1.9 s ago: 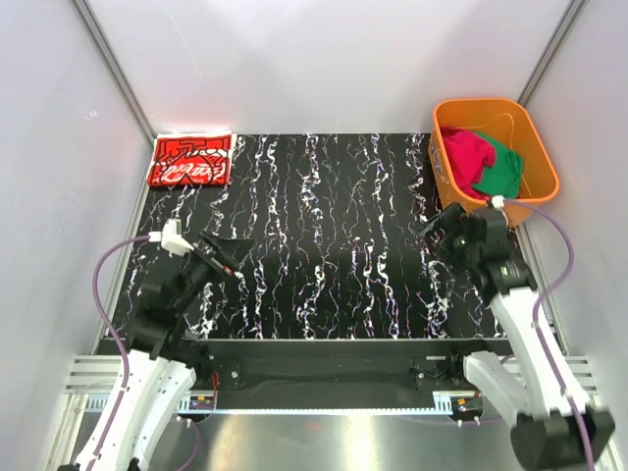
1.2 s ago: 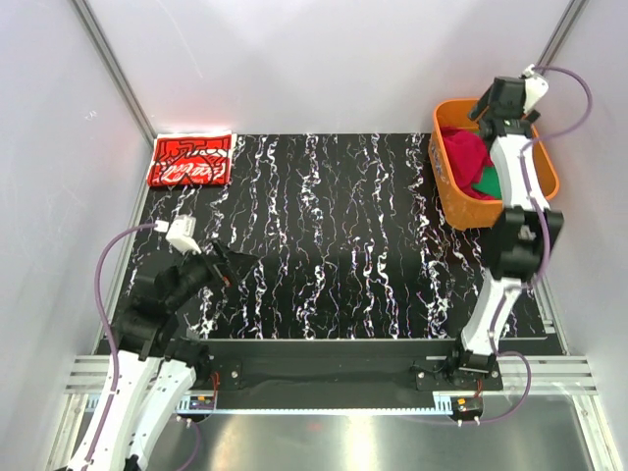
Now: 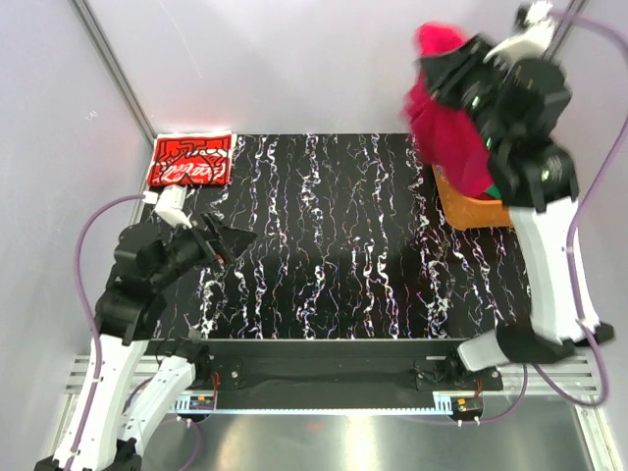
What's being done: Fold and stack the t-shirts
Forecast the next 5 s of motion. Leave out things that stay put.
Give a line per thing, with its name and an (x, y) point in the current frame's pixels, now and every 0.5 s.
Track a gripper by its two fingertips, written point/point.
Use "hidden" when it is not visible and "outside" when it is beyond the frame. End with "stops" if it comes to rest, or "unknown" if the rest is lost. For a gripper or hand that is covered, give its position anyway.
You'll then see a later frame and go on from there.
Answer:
crimson t-shirt: (451, 116) (389, 222) (364, 264) (365, 263) (359, 230) (343, 204) (325, 260) stops
robot's left gripper: (232, 236)/(255, 233) (247, 241)/(273, 233) (310, 257)/(338, 256) (323, 264)/(341, 263) (300, 233)/(300, 233) (203, 179)/(203, 179) (180, 275)/(211, 255) (240, 249)/(267, 242) (261, 256)/(278, 254) (269, 255)/(269, 255) (263, 317)/(263, 317)
robot's right gripper: (416, 57)/(429, 62) (364, 231)/(388, 234) (398, 247)/(418, 257) (398, 247)/(416, 256) (409, 233)/(409, 233) (417, 131)/(417, 131) (380, 288)/(400, 295) (370, 232)/(390, 238) (370, 236)/(390, 242) (369, 236)/(391, 242) (381, 231)/(402, 238)

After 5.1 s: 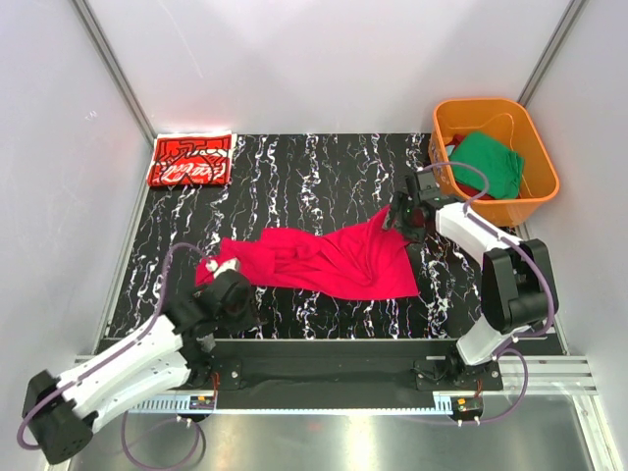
crimson t-shirt: (324, 263) (324, 263) (324, 263) (324, 263) (324, 263) (324, 263) (323, 262) (315, 250) (286, 244) (232, 251) (282, 273)
robot's left gripper: (256, 322)/(264, 318) (254, 231)/(273, 227) (257, 234)/(272, 230) (265, 236)/(276, 233) (258, 240)/(270, 237) (264, 241)/(265, 241) (262, 232)/(262, 232) (250, 192)/(250, 192) (195, 132)/(195, 132) (59, 187)/(59, 187) (152, 122)/(152, 122)
robot's right gripper: (384, 230)/(405, 238) (396, 228)/(413, 235) (397, 235)/(407, 241) (400, 238)/(409, 242) (405, 241)/(414, 246) (401, 239)/(409, 245) (405, 240)/(405, 240) (413, 218)/(413, 218) (430, 158)/(430, 158) (472, 155)/(472, 155) (445, 138)/(445, 138)

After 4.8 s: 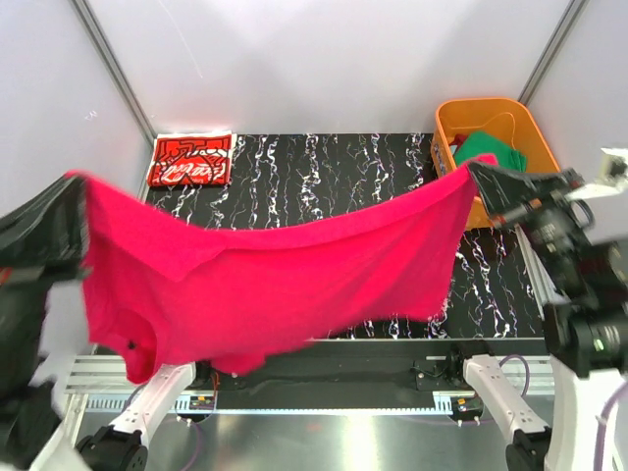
crimson t-shirt: (261, 275) (325, 269) (328, 244) (317, 234) (298, 212) (296, 233) (304, 262) (314, 266) (318, 250) stops
robot's left gripper: (83, 164)/(83, 164) (239, 143)/(239, 143) (249, 171)/(249, 171) (251, 172)/(251, 172) (202, 112)/(202, 112) (102, 141)/(102, 141) (174, 126)/(174, 126) (235, 172)/(235, 172) (238, 150)/(238, 150) (239, 176)/(239, 176) (235, 185)/(235, 185)
robot's right gripper: (473, 153)/(473, 153) (406, 155)/(406, 155) (397, 155)/(397, 155) (400, 153)/(400, 153) (416, 132)/(416, 132) (486, 147)/(486, 147) (437, 149)/(437, 149) (394, 173)/(394, 173) (393, 160)/(393, 160) (401, 165)/(401, 165) (403, 171)/(403, 171)

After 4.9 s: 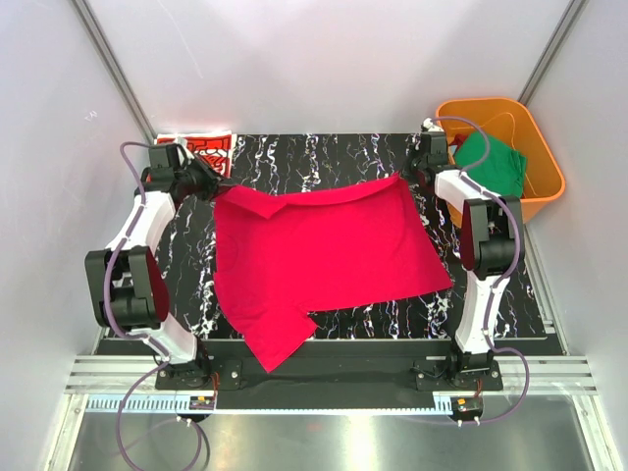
crimson t-shirt: (319, 254) (314, 247) (267, 203) (280, 214) (315, 244) (330, 258) (333, 252) (334, 252) (334, 254) (336, 259) (338, 263)
robot's left gripper: (235, 184)/(235, 184) (208, 162)/(208, 162) (94, 132)/(94, 132) (38, 151)/(38, 151) (209, 181)/(209, 181) (235, 185)/(235, 185) (238, 187)/(238, 187) (236, 191)/(236, 191) (234, 191)/(234, 191) (237, 212)/(237, 212) (243, 231)/(243, 231)
robot's right gripper: (403, 172)/(403, 172) (409, 166)/(409, 166) (455, 116)/(455, 116) (482, 129)/(482, 129) (413, 141)/(413, 141) (400, 149)/(400, 149) (399, 157)/(399, 157) (398, 152)/(398, 152) (395, 155)/(395, 155) (399, 164)/(399, 164) (405, 173)/(405, 173)

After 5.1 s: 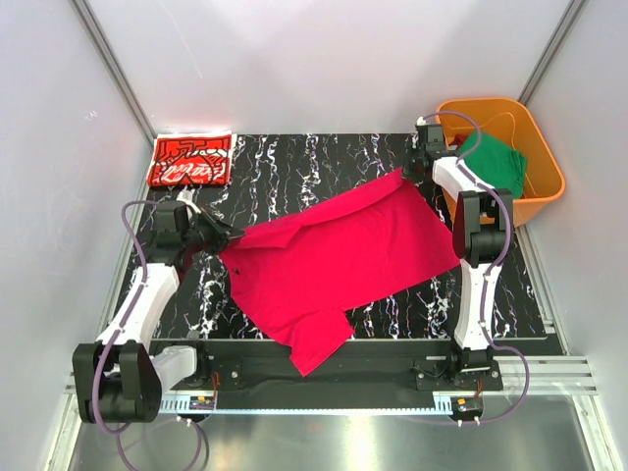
crimson t-shirt: (339, 264) (339, 265) (339, 265) (339, 265) (339, 265) (339, 265) (336, 262) (332, 257) stops
robot's left gripper: (243, 233)/(243, 233) (246, 253)/(246, 253) (248, 258)/(248, 258) (239, 269)/(250, 254) (217, 246)/(234, 229) (217, 252)/(232, 237) (223, 244)/(223, 244) (202, 234)/(214, 221) (230, 242)/(245, 232) (245, 260)/(258, 253) (245, 268)/(258, 260)
robot's right gripper: (406, 176)/(406, 176) (406, 177)/(406, 177) (406, 178)/(406, 178) (405, 185)/(413, 186) (398, 163)/(413, 165) (392, 175)/(403, 176) (392, 172)/(400, 175) (391, 167)/(398, 170) (384, 171)/(402, 178) (337, 211)/(345, 213) (288, 242)/(297, 245)

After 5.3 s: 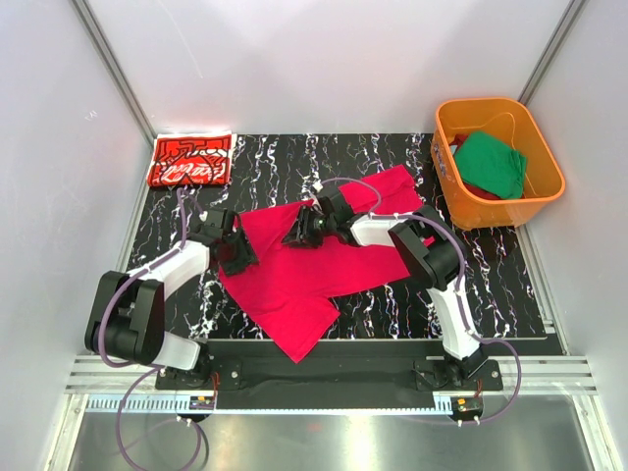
robot's left gripper: (245, 270)/(258, 263) (250, 266)/(258, 261) (252, 253)/(252, 253) (249, 247)/(249, 247) (231, 249)/(245, 238) (234, 265)/(249, 253) (226, 259)/(242, 247) (223, 257)/(239, 245) (232, 261)/(241, 255) (234, 258)/(243, 252) (239, 254)/(239, 254)
robot's right gripper: (283, 242)/(291, 245) (282, 242)/(285, 244) (285, 245)/(285, 245) (287, 241)/(287, 241) (291, 232)/(296, 234) (286, 249)/(292, 252) (285, 245)/(290, 248) (289, 248)/(289, 248) (286, 244)/(286, 244) stops

